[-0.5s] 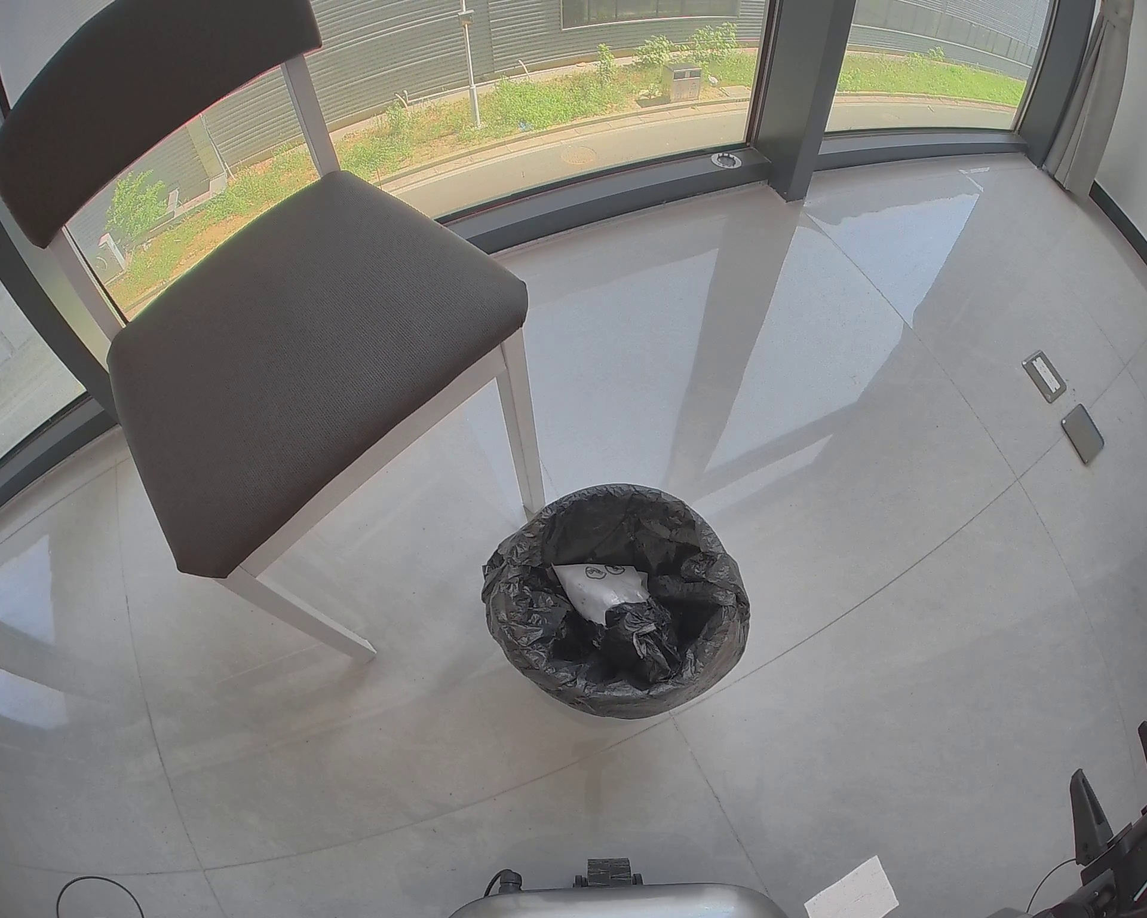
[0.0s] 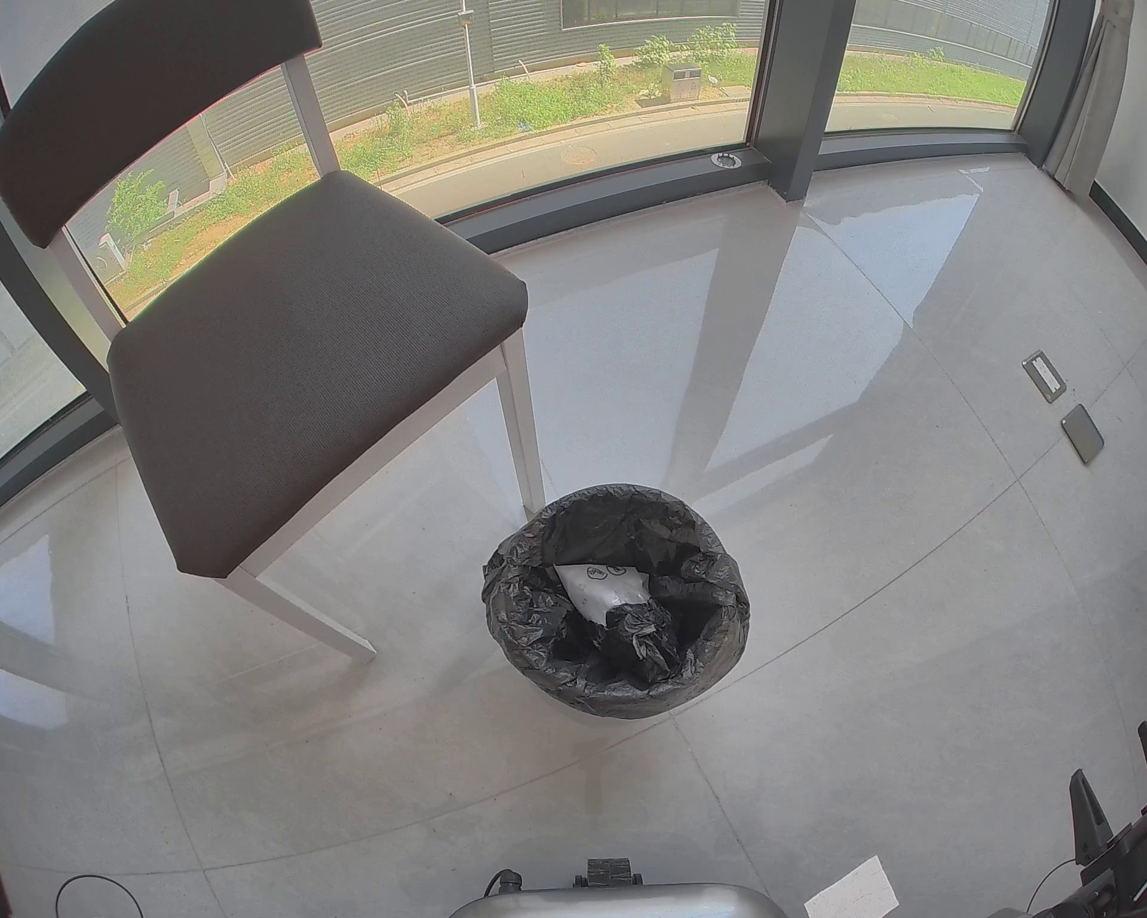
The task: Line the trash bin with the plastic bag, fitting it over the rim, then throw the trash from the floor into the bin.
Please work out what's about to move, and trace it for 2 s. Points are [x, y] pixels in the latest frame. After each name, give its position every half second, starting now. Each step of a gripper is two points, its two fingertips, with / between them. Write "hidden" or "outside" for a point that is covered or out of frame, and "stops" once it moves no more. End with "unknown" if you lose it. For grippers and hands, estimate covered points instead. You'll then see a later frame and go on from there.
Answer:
robot's left gripper: outside [16, 777]/[82, 800] [89, 794]/[168, 852] [77, 785]/[161, 841] [62, 774]/[144, 819]

